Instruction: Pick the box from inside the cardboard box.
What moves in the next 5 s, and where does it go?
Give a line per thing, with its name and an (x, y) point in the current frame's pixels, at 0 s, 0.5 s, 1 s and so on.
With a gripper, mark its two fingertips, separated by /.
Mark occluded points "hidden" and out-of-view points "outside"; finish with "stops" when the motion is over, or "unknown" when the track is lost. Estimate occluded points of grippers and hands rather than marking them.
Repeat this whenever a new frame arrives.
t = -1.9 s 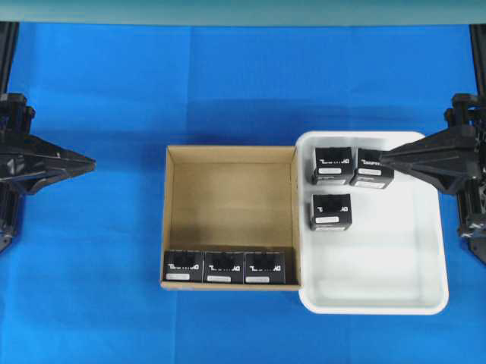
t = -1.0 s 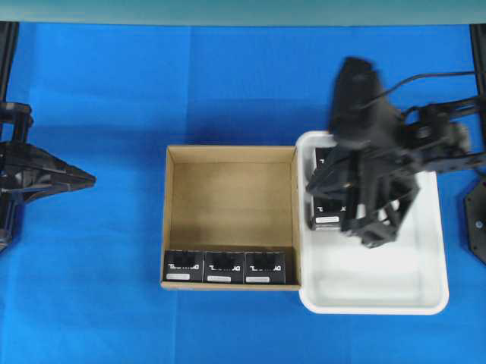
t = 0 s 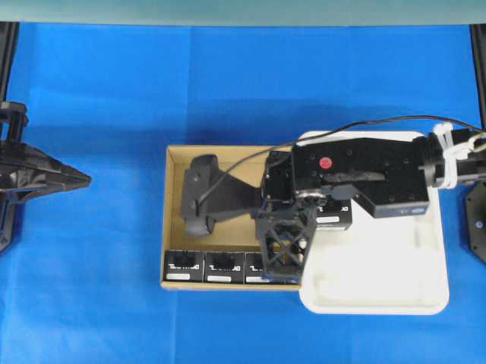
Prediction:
small black box with white label: (265, 268) (265, 268) (265, 268) (265, 268) (266, 267) (265, 246) (266, 221) (267, 210) (270, 204) stops
robot's right gripper: (271, 238)/(271, 238) (258, 260)/(258, 222) (258, 274)/(258, 225) (258, 277)/(259, 229) (262, 274)/(265, 227) (261, 250)/(267, 205) (262, 218)/(271, 174) (263, 205)/(273, 163) (259, 197)/(271, 154) (267, 178)/(273, 127) (289, 176)/(290, 117)

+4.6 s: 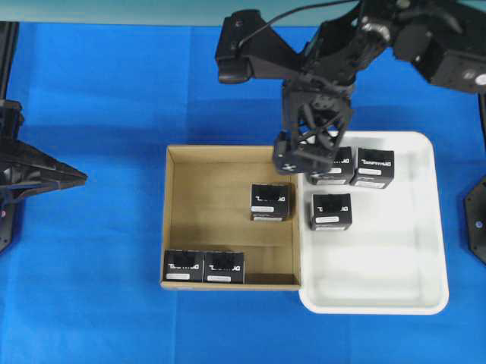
small black box with white label: (270, 202) (270, 202) (270, 202) (270, 202) (270, 202) (270, 202) (270, 202) (270, 202) (269, 203) (282, 191) (324, 166)
robot's right gripper: (278, 178)/(283, 125) (293, 175)/(293, 114) (308, 165)/(308, 100) (267, 178)/(269, 122) (261, 207)/(262, 155) (264, 222)/(263, 173) (262, 223)/(262, 175) (265, 235)/(263, 188) (265, 228)/(264, 199) (267, 216)/(265, 184) (318, 189)/(315, 154)

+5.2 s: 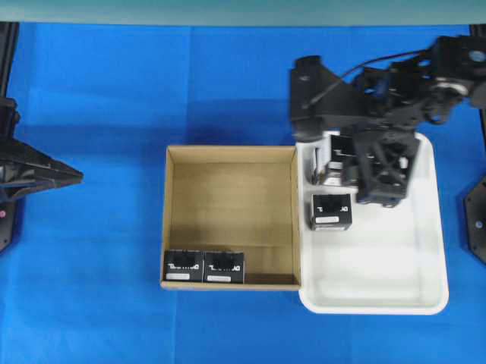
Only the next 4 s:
small black box with white label: (349, 161) (388, 180) (394, 205) (382, 213) stops
robot's right gripper: (342, 187)/(339, 151) (385, 203)/(382, 168) (390, 225)/(386, 193) (378, 233)/(375, 203) (373, 235)/(370, 206) (372, 236)/(369, 204) (364, 239)/(363, 192) (373, 224)/(374, 174) (388, 219)/(388, 167)

